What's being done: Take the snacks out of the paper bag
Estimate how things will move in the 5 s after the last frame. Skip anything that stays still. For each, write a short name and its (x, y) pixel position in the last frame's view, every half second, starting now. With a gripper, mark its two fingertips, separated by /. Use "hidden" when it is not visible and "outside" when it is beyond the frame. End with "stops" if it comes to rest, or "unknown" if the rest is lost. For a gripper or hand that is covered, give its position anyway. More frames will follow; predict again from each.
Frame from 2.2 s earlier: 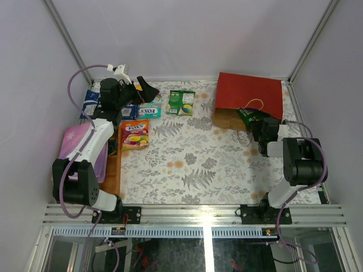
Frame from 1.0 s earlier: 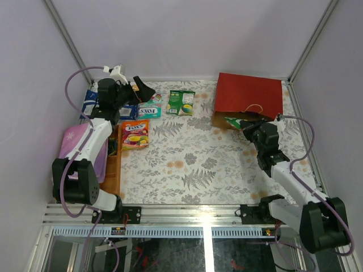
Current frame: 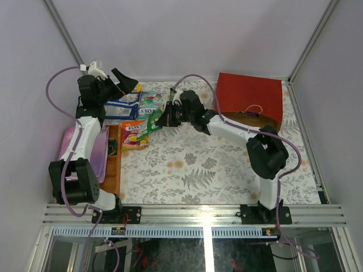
red paper bag: (248, 103) (248, 103) (248, 103) (248, 103) (248, 103) (248, 103) (248, 103) (248, 103) (248, 102) (251, 104) (260, 115)
green snack packet: (151, 123) (159, 139) (164, 144) (163, 133) stops
purple Fox's candy packet: hidden hidden hidden hidden hidden hidden hidden hidden hidden (248, 108) (265, 122)
robot's left gripper: (125, 87)/(137, 81) (126, 88)/(138, 82) (127, 88)/(139, 82) (129, 90)/(140, 84) (141, 87)/(154, 84) (183, 91)/(199, 97) (189, 101)/(204, 107) (188, 101)/(204, 106) (188, 101)/(203, 106) (187, 101)/(202, 106) (195, 93)/(210, 92)
robot's right gripper: (156, 124)/(156, 124) (177, 159)/(177, 159) (177, 149)/(177, 149) (170, 138)/(175, 139) (196, 109)/(212, 106) (260, 96)/(277, 105) (259, 104)/(264, 118) (258, 98)/(258, 110) (242, 99)/(242, 103) (261, 87)/(261, 87) (291, 90)/(291, 90)

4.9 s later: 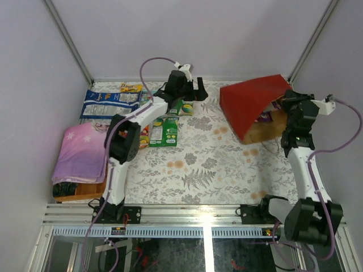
red paper bag: (258, 108) (265, 124) (267, 125) (269, 127) (271, 129) (269, 132) (268, 133) (268, 132) (277, 131) (275, 121) (255, 99)
purple Fox's candy packet: (263, 114) (268, 132) (267, 132) (265, 132) (262, 132) hidden hidden hidden hidden hidden hidden
purple Fox's candy packet: (275, 105) (277, 124) hidden hidden hidden hidden hidden hidden hidden hidden hidden
robot's left gripper: (192, 95)/(207, 95) (205, 107)/(220, 106) (222, 109)/(237, 109) (229, 109)/(242, 108) (237, 115)/(250, 114) (205, 103)/(218, 102) (161, 74)/(175, 75) (161, 84)/(173, 83) (159, 84)/(170, 83) stops
robot's right gripper: (289, 90)/(289, 90) (290, 94)/(290, 94) (275, 102)/(275, 102) (256, 102)/(262, 115) (258, 102)/(267, 116) (238, 110)/(251, 119) (227, 146)/(236, 154) (231, 133)/(237, 145) (260, 127)/(267, 143) (262, 129)/(262, 129) (238, 108)/(238, 108)

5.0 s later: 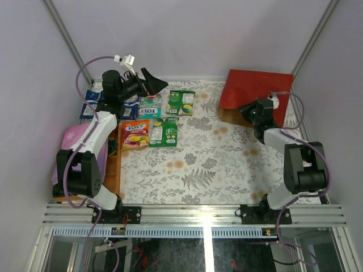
red paper bag: (255, 99) (251, 101) (255, 102) (265, 103) (269, 104) stops
purple Fox's candy packet: hidden hidden hidden hidden hidden hidden hidden hidden hidden (264, 117) (246, 137)
robot's left gripper: (157, 84)/(167, 83) (158, 86)/(168, 85) (159, 88)/(169, 87) (159, 89)/(169, 88) (160, 91)/(170, 90) (160, 91)/(170, 90) (159, 91)/(170, 90) (159, 93)/(169, 92) (157, 93)/(168, 92) stops
robot's right gripper: (239, 108)/(239, 108) (245, 111)/(245, 111) (261, 108)/(261, 108) (256, 94)/(264, 107) (240, 132)/(247, 144) (243, 133)/(244, 141) (255, 115)/(254, 121) (257, 111)/(255, 117) (258, 110)/(258, 110) (263, 118)/(263, 118) (250, 138)/(250, 138)

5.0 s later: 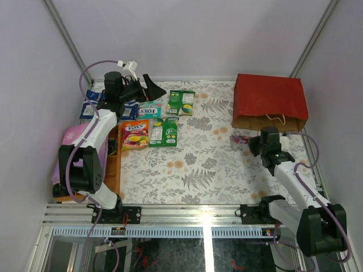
purple Fox's candy packet: (244, 139) (195, 146) (188, 139) (192, 133) stops
robot's left gripper: (155, 92)/(166, 91) (149, 90)/(161, 89) (146, 90)/(158, 88) (147, 91)/(159, 90) (147, 91)/(159, 89) (145, 92)/(157, 90) stops
robot's right gripper: (248, 140)/(248, 140) (200, 148)/(200, 148) (197, 140)/(197, 140) (199, 132)/(207, 132) (208, 128)/(222, 127) (231, 136)/(237, 147) (243, 135)/(242, 146) (258, 128)/(255, 137) (260, 105)/(257, 112) (259, 98)/(257, 109) (258, 100)/(257, 108)

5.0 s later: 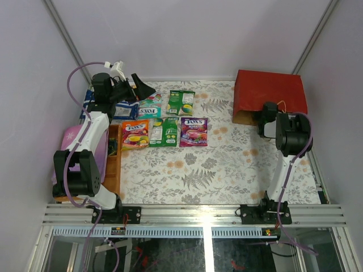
red paper bag: (269, 99) (270, 98) (272, 96) (270, 99) (269, 104) (268, 107) stops
purple Fox's candy packet: hidden hidden hidden hidden hidden (261, 133) (257, 139) (253, 147) (210, 112) (201, 100) (207, 104)
robot's right gripper: (258, 100)/(257, 109) (258, 102)/(257, 109) (258, 102)/(258, 103) (262, 102)/(262, 102) (265, 115)/(265, 115) (265, 140)/(265, 140) (281, 133)/(281, 133) (266, 134)/(266, 134) (213, 98)/(213, 98) (206, 86)/(206, 86) (215, 90)/(215, 90)

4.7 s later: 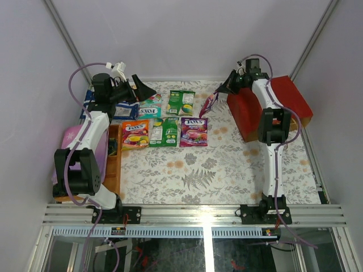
red paper bag: (269, 107) (269, 107) (269, 107) (273, 107) (282, 107) stops
purple Fox's candy packet: (209, 104) (205, 104) (197, 85) (204, 98) (210, 104) (209, 104) (208, 104) (204, 103) stops
robot's right gripper: (216, 90)/(216, 90) (212, 90)/(212, 90) (198, 78)/(198, 78) (213, 91)/(213, 91) (218, 94)/(225, 98) (209, 97)/(220, 98) (206, 104)/(218, 104) (201, 103)/(214, 100) (200, 84)/(216, 84) (196, 99)/(212, 98) (194, 105)/(209, 100)

